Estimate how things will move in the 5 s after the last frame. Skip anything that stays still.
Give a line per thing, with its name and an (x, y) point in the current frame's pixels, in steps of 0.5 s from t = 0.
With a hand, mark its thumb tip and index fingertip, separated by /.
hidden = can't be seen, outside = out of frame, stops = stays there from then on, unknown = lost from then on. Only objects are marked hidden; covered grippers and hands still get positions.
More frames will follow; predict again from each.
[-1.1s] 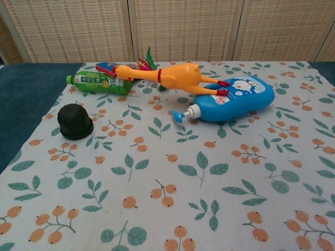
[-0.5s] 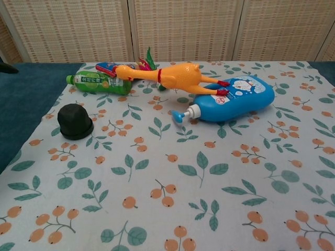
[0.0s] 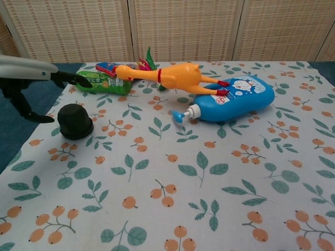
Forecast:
black dice cup cover: (74, 120) (74, 120) (74, 120) (74, 120) (74, 120) (73, 123) (72, 125) (68, 121) (59, 101) (46, 73) (49, 72)
black dice cup base: (77, 128) (77, 128) (77, 128) (77, 128) (77, 128) (75, 131) (75, 132) (72, 128) (65, 109) (57, 83) (60, 82)
five-fingered robot hand: (53, 120)/(91, 86) (68, 124)/(109, 97) (64, 129)/(97, 107) (63, 129)/(91, 110) (65, 132)/(94, 114) (64, 134)/(89, 119) (63, 136)/(89, 122) (57, 132)/(86, 116) (47, 114)/(78, 94) (36, 89)/(70, 65) (40, 87)/(73, 63)

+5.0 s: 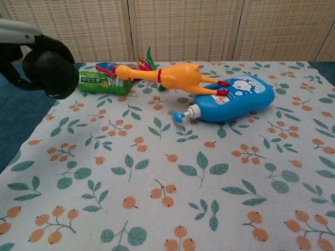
black dice cup cover: (49, 72) (44, 79) (59, 93) (53, 125) (54, 142) (58, 144) (68, 145) (69, 145) (69, 145) (69, 145) (71, 141)
black dice cup base: (60, 82) (55, 88) (69, 103) (59, 134) (59, 150) (60, 152) stops
five-fingered robot hand: (40, 87)/(73, 63) (36, 93)/(68, 72) (49, 107)/(84, 84) (42, 137)/(75, 117) (41, 153)/(75, 135) (47, 156)/(87, 130) (48, 147)/(87, 118) (46, 146)/(87, 114) (60, 162)/(107, 126) (61, 160)/(101, 125) (65, 159)/(94, 130)

